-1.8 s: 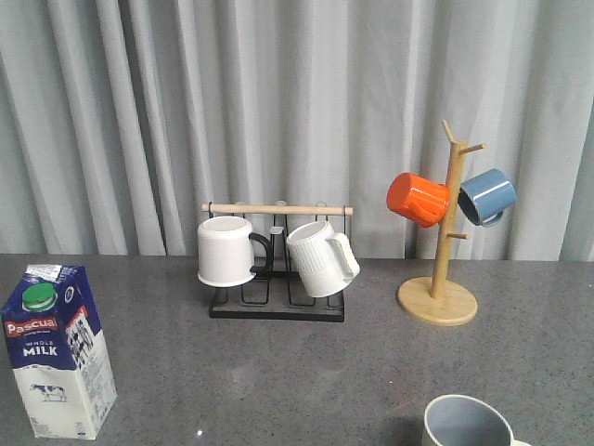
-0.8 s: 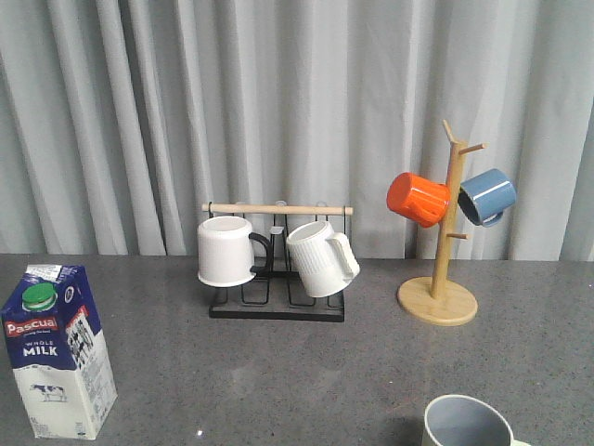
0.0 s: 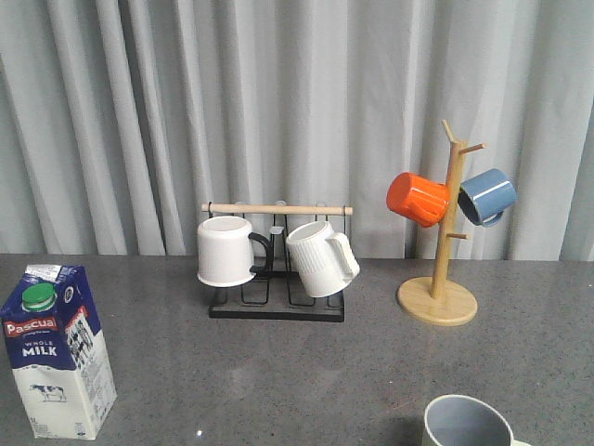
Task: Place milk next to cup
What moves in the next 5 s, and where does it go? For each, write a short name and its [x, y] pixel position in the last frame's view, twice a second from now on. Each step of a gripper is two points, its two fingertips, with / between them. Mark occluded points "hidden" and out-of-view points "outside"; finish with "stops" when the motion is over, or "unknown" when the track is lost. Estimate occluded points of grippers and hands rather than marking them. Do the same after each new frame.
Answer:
white HOME mug: [470, 444] [470, 444] [470, 444] [470, 444] [472, 444] [479, 427] [429, 336] [373, 372] [332, 410] [325, 413] [325, 413]
robot's right gripper: outside outside outside outside outside outside [463, 344]/[466, 344] [370, 410]/[373, 410] [360, 421]/[377, 415] [378, 413]/[401, 403] [496, 352]/[498, 351]

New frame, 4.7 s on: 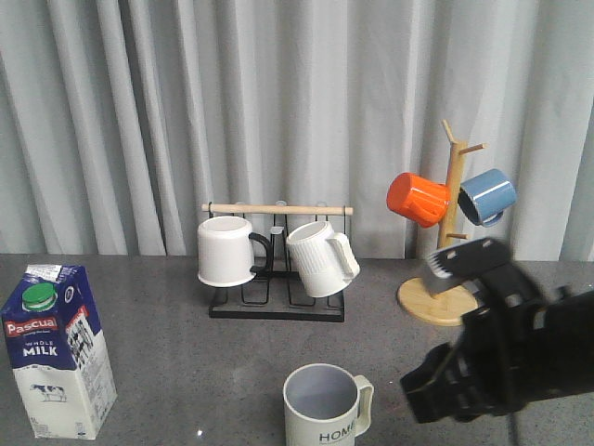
blue and white milk carton: [59, 353] [59, 353] [59, 353] [59, 353] [59, 353] [59, 353] [59, 353] [60, 353] [78, 345] [146, 321] [198, 323]
robot's left gripper: outside outside outside outside outside outside/[9, 205] [8, 267]/[61, 265] [19, 313]/[69, 313] [31, 319]/[65, 319] [121, 269]/[146, 261] [166, 288]/[194, 287]
robot's right gripper: [409, 386]/[428, 377] [570, 400]/[570, 400] outside outside outside outside outside stops

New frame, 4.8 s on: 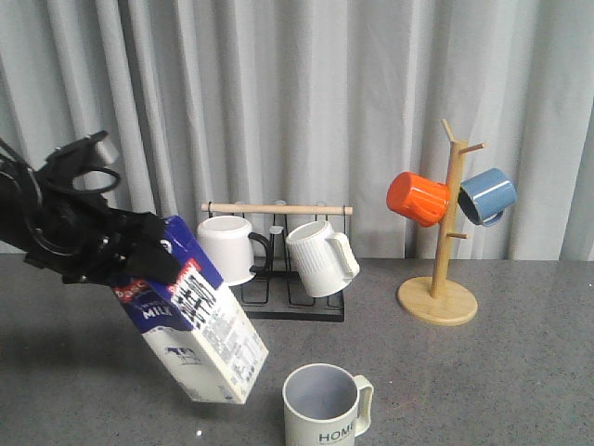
white HOME mug: [325, 413] [325, 413] [328, 416] [335, 421] [339, 422] stops
blue and white milk carton: [189, 314] [212, 338] [224, 362] [237, 384] [246, 390] [253, 395] stops
robot's left gripper: [149, 282]/[176, 278] [180, 302]/[209, 304] [205, 345]/[234, 349] [207, 348]/[236, 351] [206, 349]/[247, 353] [184, 300]/[228, 304] [61, 247]/[62, 247] outside outside outside outside

